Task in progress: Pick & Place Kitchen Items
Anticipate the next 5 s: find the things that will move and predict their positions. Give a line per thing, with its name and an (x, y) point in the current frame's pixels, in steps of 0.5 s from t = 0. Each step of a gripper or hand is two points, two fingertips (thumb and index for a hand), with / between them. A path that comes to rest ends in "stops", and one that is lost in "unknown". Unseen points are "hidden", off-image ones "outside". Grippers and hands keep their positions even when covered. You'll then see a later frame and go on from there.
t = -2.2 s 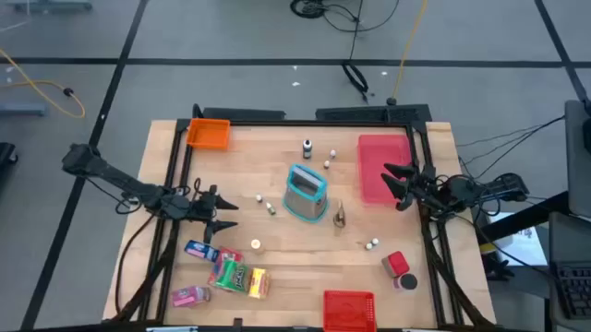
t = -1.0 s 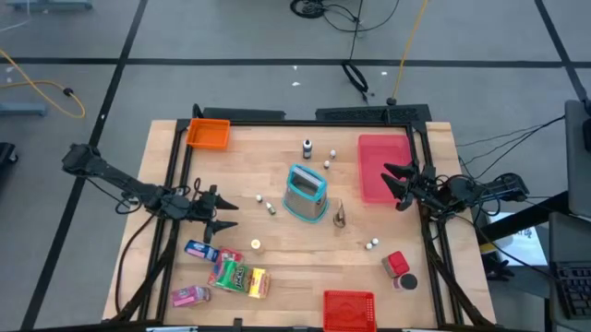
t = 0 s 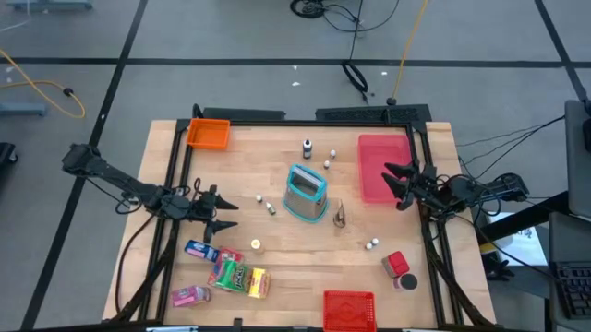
small dark bottle with white cap: (332, 154) (332, 154) (332, 154) (332, 154) (332, 154) (332, 154) (332, 154) (332, 154) (334, 153) (339, 147) (345, 145)
robot's left gripper: (239, 210)/(238, 224) (238, 199)/(239, 213) (233, 179)/(236, 190) (228, 169)/(234, 178) (226, 165)/(234, 174) stops
robot's right gripper: (377, 177)/(380, 168) (382, 176)/(383, 166) (362, 159)/(370, 150) (341, 154)/(347, 147) (330, 156)/(336, 148) (331, 151)/(337, 144) (328, 157)/(334, 150) (329, 154)/(332, 150) (332, 152)/(333, 151) (338, 146)/(339, 144) (343, 145)/(345, 143)

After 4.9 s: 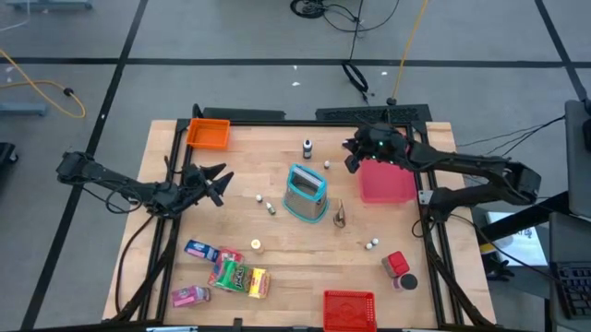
small dark bottle with white cap: (345, 144) (345, 155) (346, 179) (346, 217) (346, 255) (347, 289) (348, 302) (348, 307) (346, 309) (341, 318) (341, 318)
robot's left gripper: (226, 165)/(233, 173) (228, 167)/(235, 175) (230, 169)/(236, 178) (232, 172)/(236, 180) stops
robot's right gripper: (343, 143)/(344, 142) (344, 152)/(345, 151) (344, 176)/(345, 174) (346, 213)/(346, 210) (347, 256)/(347, 253) (345, 293)/(345, 290) (346, 312)/(345, 309) (346, 310)/(344, 304) (344, 308)/(342, 301) (343, 305)/(339, 293) (345, 264)/(346, 253)

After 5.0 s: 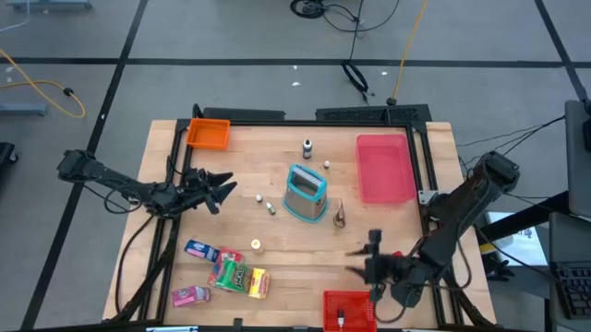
robot's right gripper: (345, 264)/(346, 253) (350, 193)/(354, 185) (339, 172)/(343, 164) (336, 171)/(340, 162) (338, 164)/(343, 156) (332, 162)/(337, 154) (330, 161)/(335, 154) (327, 165)/(331, 157) (325, 165)/(330, 158) (320, 163)/(323, 158) (322, 162)/(323, 160)

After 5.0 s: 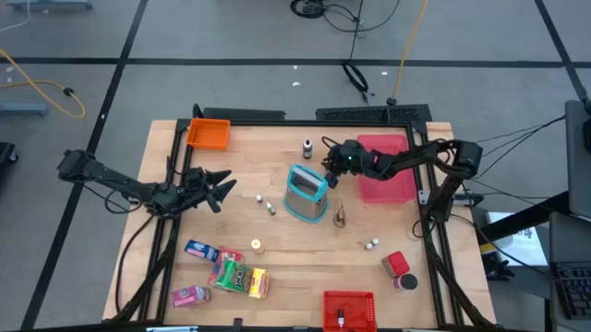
small dark bottle with white cap: (327, 165) (334, 180) (342, 195) (351, 240) (353, 279) (353, 295) (353, 304) (352, 304) (353, 308) stops
robot's left gripper: (232, 172)/(236, 181) (232, 172)/(237, 181) (232, 172)/(237, 181) (232, 172)/(236, 181) (232, 173)/(237, 181) (232, 173)/(237, 182) (232, 173)/(237, 182) (232, 173)/(237, 182) (232, 172)/(237, 181) (246, 157)/(254, 168) (276, 141)/(284, 152)
robot's right gripper: (322, 162)/(323, 160) (329, 161)/(330, 159) (336, 198)/(336, 195) (345, 242)/(345, 239) (347, 282)/(346, 279) (349, 307)/(348, 304) (347, 308)/(346, 304) (348, 309)/(346, 303) (347, 308)/(345, 302) (350, 289)/(348, 283) (364, 263)/(363, 256)

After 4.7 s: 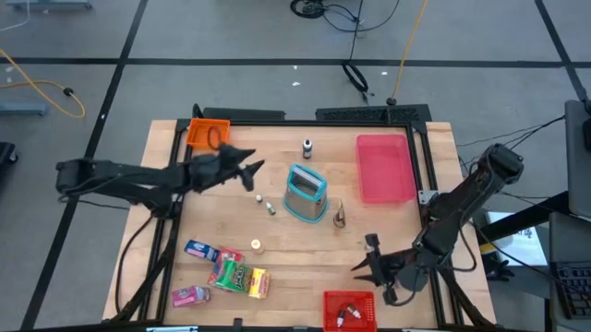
robot's left gripper: (257, 149)/(265, 160) (288, 136)/(294, 148) (295, 134)/(302, 145) (292, 133)/(299, 144) (292, 137)/(300, 147) (296, 138)/(303, 148) (297, 137)/(304, 148) (299, 141)/(306, 151) (299, 138)/(306, 149) (307, 134)/(314, 145) (309, 134)/(315, 145)
robot's right gripper: (354, 277)/(352, 271) (370, 255)/(369, 249) (378, 243)/(377, 238) stops

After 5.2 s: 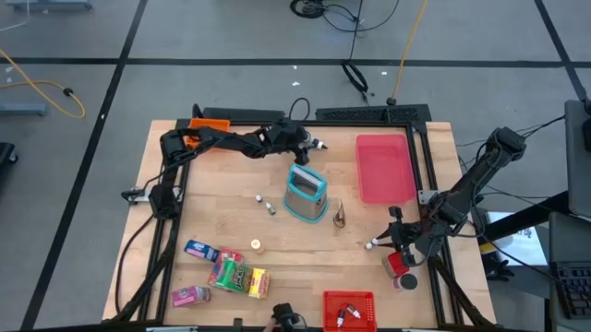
hand on the left: (280, 327)/(274, 319) (280, 320)/(274, 310) (280, 314)/(274, 303) outside outside outside outside outside outside outside outside
robot's left gripper: (305, 135)/(310, 147) (303, 122)/(306, 136) (302, 126)/(304, 140) (303, 130)/(304, 142) (299, 132)/(302, 142) (300, 146)/(300, 146) (299, 136)/(299, 137) (296, 148)/(296, 148) (283, 154)/(283, 155) (262, 169)/(262, 172) (258, 182)/(259, 187)
robot's right gripper: (378, 245)/(377, 240) (377, 247)/(376, 241) (377, 247)/(376, 241) (374, 246)/(373, 240) (372, 243)/(372, 237) (372, 242)/(371, 237) (361, 225)/(361, 220) (351, 188)/(352, 183) (338, 167)/(339, 162) (333, 153)/(334, 149) (330, 151)/(333, 142)

